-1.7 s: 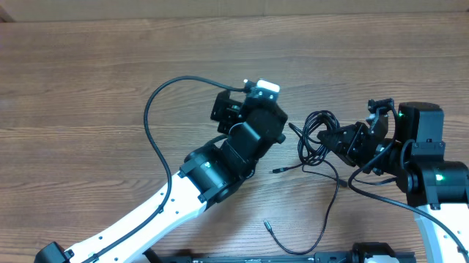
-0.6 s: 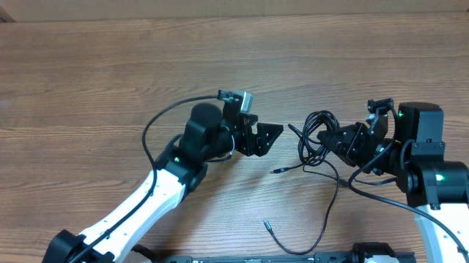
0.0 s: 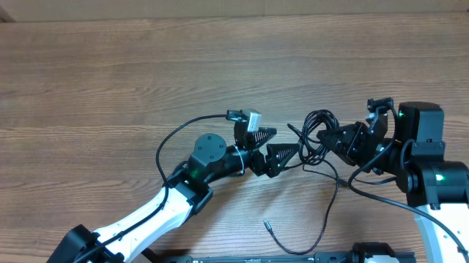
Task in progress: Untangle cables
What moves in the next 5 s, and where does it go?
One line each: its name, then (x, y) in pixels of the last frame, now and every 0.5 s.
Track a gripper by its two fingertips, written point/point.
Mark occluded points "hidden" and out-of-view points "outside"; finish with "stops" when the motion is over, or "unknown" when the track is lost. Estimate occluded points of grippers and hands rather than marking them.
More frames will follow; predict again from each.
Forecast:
black cable with silver plug: (315, 159) (313, 157) (312, 156) (311, 156) (310, 156) (309, 156) (308, 156) (307, 156) (306, 155) (306, 154) (307, 151)
black cable with black plug: (314, 144) (311, 143) (310, 142) (309, 142) (307, 141) (306, 141) (305, 140) (305, 140) (304, 138) (304, 136) (304, 132)
robot's left gripper: (276, 133)/(298, 148) (272, 126)/(296, 136) (275, 124)/(296, 132) (278, 120)/(296, 128) (280, 121)/(294, 127) (287, 122)/(290, 123) (290, 122)/(290, 122) (294, 120)/(294, 120) (285, 116)/(285, 116) (280, 113)/(280, 113) (289, 93)/(290, 94)

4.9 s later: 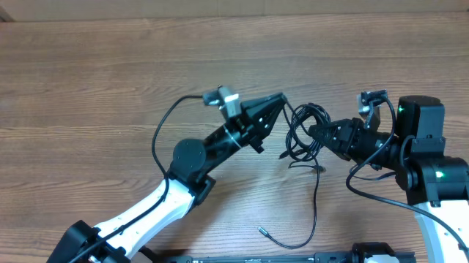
black cable with silver plug: (306, 153) (309, 146) (312, 145) (317, 161) (317, 161) (312, 149) (311, 137) (315, 128) (318, 124) stops
black cable with black plug: (303, 134) (308, 126) (312, 125) (313, 143) (313, 143) (308, 132) (309, 121) (317, 114) (322, 110) stops
robot's left gripper: (284, 98)/(284, 98) (305, 78)/(305, 79) (307, 74)/(307, 74) (257, 63)/(257, 63) (236, 114)/(238, 115) (240, 128)/(259, 136) (269, 104)/(288, 120) (290, 98)/(308, 129) (294, 88)/(312, 114) (308, 94)/(308, 94) (332, 95)/(332, 95)
robot's right gripper: (313, 133)/(313, 133) (319, 126)/(319, 126) (321, 123)/(321, 123) (322, 139)/(322, 139) (322, 138)/(322, 138) (318, 128)/(318, 128) (331, 110)/(331, 110) (333, 109)/(333, 109) (337, 101)/(337, 101) (336, 105)/(336, 105) (336, 105)/(336, 105)

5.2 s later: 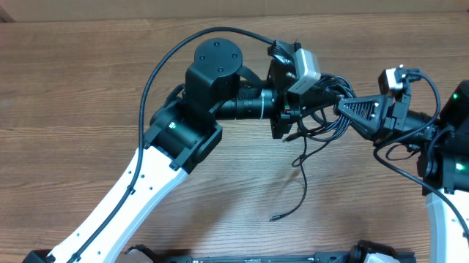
black cable with silver plug: (319, 129) (311, 142) (306, 146) (308, 144) (312, 143) (317, 148) (311, 145) (305, 142) stops
black cable with black plug: (320, 113) (313, 126) (308, 131) (309, 125) (308, 123) (303, 131) (299, 135) (296, 139) stops
robot's left gripper: (340, 100)/(340, 101) (350, 99)/(350, 99) (336, 85)/(336, 85) (322, 79)/(322, 79) (302, 78)/(302, 78) (268, 103)/(268, 103) (270, 114)/(270, 114) (285, 134)/(285, 134) (291, 125)/(292, 131) (297, 125)/(299, 136) (295, 118)/(299, 136)
robot's right gripper: (335, 106)/(335, 106) (321, 119)/(321, 119) (316, 127)/(316, 127) (318, 122)/(319, 122) (319, 125)/(319, 125) (325, 129)/(325, 129) (317, 127)/(317, 127) (313, 134)/(313, 134) (306, 140)/(306, 140) (300, 144)/(300, 143) (301, 145)/(301, 145)

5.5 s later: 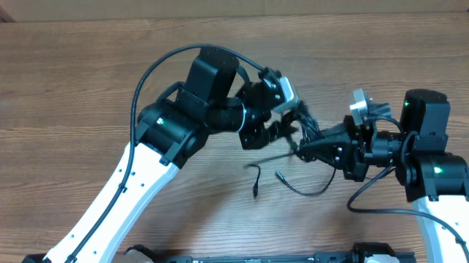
black cable with silver plug: (307, 142) (306, 142) (306, 140) (296, 133) (286, 127) (298, 136) (313, 147) (314, 147) (318, 148) stops
black cable with black plug: (298, 139) (297, 140) (298, 139) (287, 130) (278, 122) (293, 132) (309, 145) (311, 144) (314, 145) stops
robot's left gripper: (287, 107)/(295, 130) (291, 95)/(301, 120) (307, 121)/(308, 121) (277, 106)/(277, 106) (267, 99)/(267, 99) (296, 125)/(297, 125) (302, 131)/(302, 131) (304, 131)/(304, 131) (311, 132)/(311, 132) (314, 136)/(314, 136) (311, 133)/(312, 133)
robot's right gripper: (301, 146)/(301, 146) (300, 148)/(300, 148) (301, 155)/(300, 142) (301, 129)/(317, 118) (304, 125)/(322, 116) (316, 150)/(336, 141) (328, 145)/(338, 141) (328, 147)/(337, 142) (328, 146)/(339, 141) (333, 144)/(342, 140) (336, 142)/(336, 142)

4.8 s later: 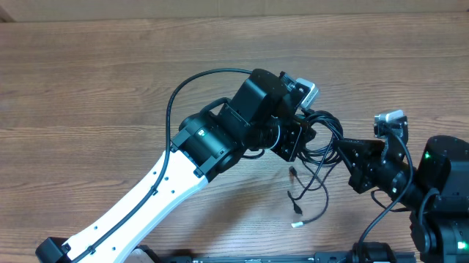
black cable with silver plug: (320, 150) (319, 150) (312, 145) (309, 143) (312, 142) (322, 141) (322, 143) (321, 142) (313, 133) (305, 125) (309, 131)
black cable with black plug: (317, 146) (315, 147) (307, 137) (303, 135) (306, 133) (319, 134) (317, 137) (314, 136) (307, 127) (300, 117) (304, 125)
robot's left gripper: (314, 136)/(314, 136) (307, 130)/(307, 130) (290, 118)/(290, 118) (284, 121)/(285, 121) (285, 121)/(285, 121) (307, 122)/(307, 122) (309, 124)/(310, 124) (315, 127)/(316, 127) (313, 121)/(313, 121) (291, 100)/(292, 100) (302, 110)/(302, 110)
robot's right gripper: (337, 142)/(337, 142) (333, 143)/(333, 143) (329, 147)/(329, 147) (342, 146)/(344, 146) (337, 148)/(348, 148) (329, 147)/(353, 145) (333, 142)/(357, 142) (330, 142)/(350, 145) (330, 152)/(352, 157) (331, 158)/(355, 163) (335, 157)/(360, 160)

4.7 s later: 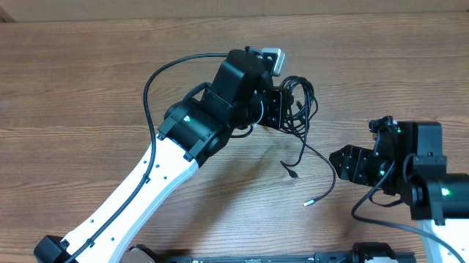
black cable with silver plug: (302, 122) (313, 137) (312, 143) (313, 154) (314, 161) (322, 158) (321, 147) (317, 140) (312, 139) (310, 141) (317, 140)
black cable with black plug: (297, 113) (308, 132) (307, 139) (307, 151) (310, 159) (320, 154) (316, 143) (313, 137) (308, 135) (305, 133) (312, 133)
robot's left gripper: (292, 100)/(292, 100) (308, 119)/(308, 119) (308, 127)/(308, 127) (311, 139)/(311, 139) (320, 150)/(320, 153) (305, 120)/(319, 161) (269, 113)/(293, 142) (273, 116)/(295, 148) (251, 90)/(285, 114) (219, 75)/(260, 88) (207, 89)/(248, 101)
robot's right gripper: (333, 158)/(358, 163) (331, 154)/(355, 155) (321, 156)/(343, 150) (316, 156)/(336, 145) (324, 151)/(325, 151) (332, 148)/(332, 148) (335, 136)/(335, 136) (322, 134)/(322, 134) (314, 140)/(314, 140) (313, 143)/(313, 143) (323, 137)/(323, 137)

